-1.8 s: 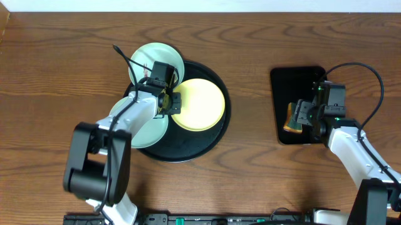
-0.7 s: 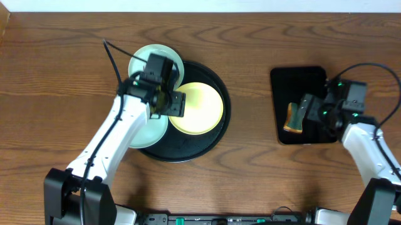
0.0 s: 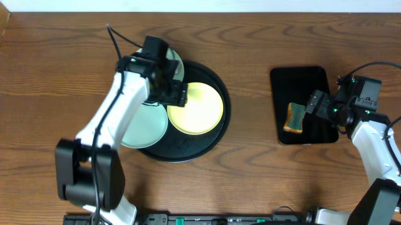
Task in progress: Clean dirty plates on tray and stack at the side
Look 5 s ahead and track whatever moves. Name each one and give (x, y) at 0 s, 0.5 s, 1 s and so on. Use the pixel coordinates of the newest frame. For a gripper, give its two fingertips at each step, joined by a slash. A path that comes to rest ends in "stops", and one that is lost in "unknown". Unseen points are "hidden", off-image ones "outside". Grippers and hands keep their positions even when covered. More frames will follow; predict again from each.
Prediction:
robot's left gripper: (162, 99)/(185, 100) (165, 102)/(179, 102) (168, 102)/(180, 102) (173, 106)/(185, 107) (178, 107)/(183, 108) (174, 107)/(175, 107) (160, 91)/(172, 94) (171, 119)/(185, 120) (167, 129)/(180, 123) (172, 126)/(184, 120) (180, 124)/(189, 120)

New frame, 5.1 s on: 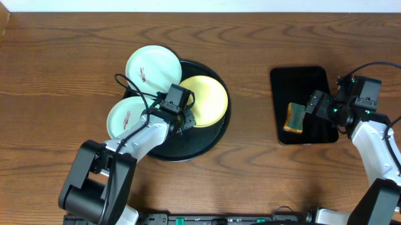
yellow plate: (200, 101) (203, 113) (201, 115) (199, 114) (199, 114) (199, 114) (199, 114) (199, 114) (195, 119) (202, 91) (202, 81)
robot's left gripper: (182, 122)/(186, 120) (176, 123)/(177, 123) (158, 112)/(159, 111) (152, 111)/(174, 109) (103, 96)/(128, 83) (96, 100)/(121, 85) stops
robot's right gripper: (307, 99)/(334, 110) (307, 99)/(334, 110) (307, 99)/(334, 110) (307, 99)/(334, 110) (306, 96)/(332, 107) (261, 76)/(289, 67) (201, 99)/(219, 76) (206, 105)/(214, 93) (207, 98)/(207, 98) (216, 66)/(216, 66) (209, 62)/(209, 62)

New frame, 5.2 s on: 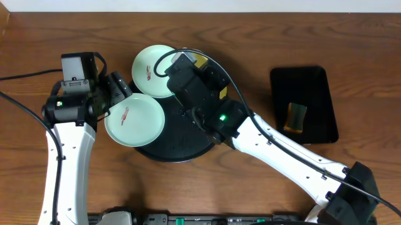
yellow plate: (200, 79) (193, 84) (201, 74) (225, 55) (237, 53) (235, 57) stops
robot's left gripper: (97, 100)/(122, 85) (97, 100)/(122, 85) (96, 100)/(122, 85) (97, 100)/(122, 85) (97, 100)/(122, 85) (97, 100)/(122, 85) (97, 100)/(122, 85) (97, 100)/(122, 85) (100, 101)/(120, 89) (75, 126)/(98, 107) (77, 125)/(101, 104)
robot's right gripper: (211, 62)/(211, 62) (209, 62)/(209, 62) (216, 59)/(216, 59) (252, 44)/(252, 44) (259, 52)/(259, 52) (255, 48)/(269, 47) (288, 91)/(305, 93) (279, 90)/(305, 93) (269, 80)/(295, 85) (269, 80)/(295, 85) (262, 68)/(278, 70)

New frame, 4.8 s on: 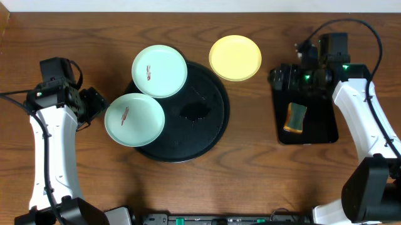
mint green plate with red smear: (135, 120) (135, 120) (135, 120) (133, 120) (133, 127) (135, 134) (144, 127) (164, 114) (183, 102) (176, 112) (169, 119)
robot's left gripper: (75, 127)/(99, 106) (70, 121)/(95, 96) stops
robot's right gripper: (268, 75)/(293, 80) (209, 74)/(225, 73) (158, 111)/(173, 107) (156, 119)/(163, 116) (162, 121)/(162, 121) (162, 120)/(166, 119) (160, 126)/(168, 123) (168, 114)/(168, 114) (221, 97)/(221, 97) (198, 129)/(198, 129) (186, 120)/(200, 115)

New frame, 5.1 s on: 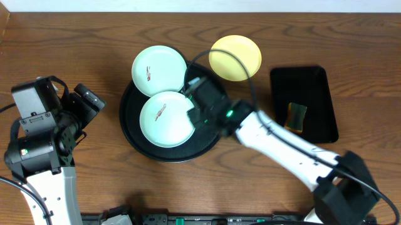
mint green plate with red smear: (169, 119) (169, 119) (169, 119) (169, 120) (169, 121) (170, 122) (169, 124) (168, 126) (168, 126) (173, 111) (176, 124)
robot's right gripper: (194, 115)/(204, 108) (181, 95)/(189, 81) (169, 103)/(175, 90) (167, 98)/(173, 86) (171, 93)/(171, 93) (174, 99)/(179, 92) (179, 103)/(182, 100) (182, 106)/(182, 105) (181, 107)/(181, 107) (214, 99)/(214, 99) (205, 130)/(205, 130)

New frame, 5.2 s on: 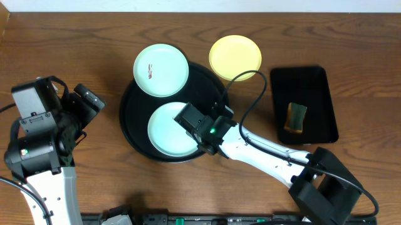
mint green plate with red smear: (177, 129) (178, 130) (178, 130) (178, 130) (178, 130) (178, 130) (180, 127) (182, 122) stops
mint green plate with red smear: (161, 70) (161, 70) (161, 70) (161, 70) (161, 70) (161, 70) (158, 70) (153, 70) stops
robot's left gripper: (68, 122)/(92, 95) (68, 121)/(92, 95) (79, 111)/(94, 92) (126, 136)/(143, 125) (138, 130)/(155, 125) (147, 131)/(159, 128) (153, 130)/(155, 129) (155, 123)/(156, 123) (173, 99)/(174, 100) (157, 122)/(179, 123) (156, 140)/(170, 136)
robot's right gripper: (198, 127)/(209, 136) (217, 103)/(240, 101) (279, 94)/(308, 96) (296, 91)/(325, 97) stops

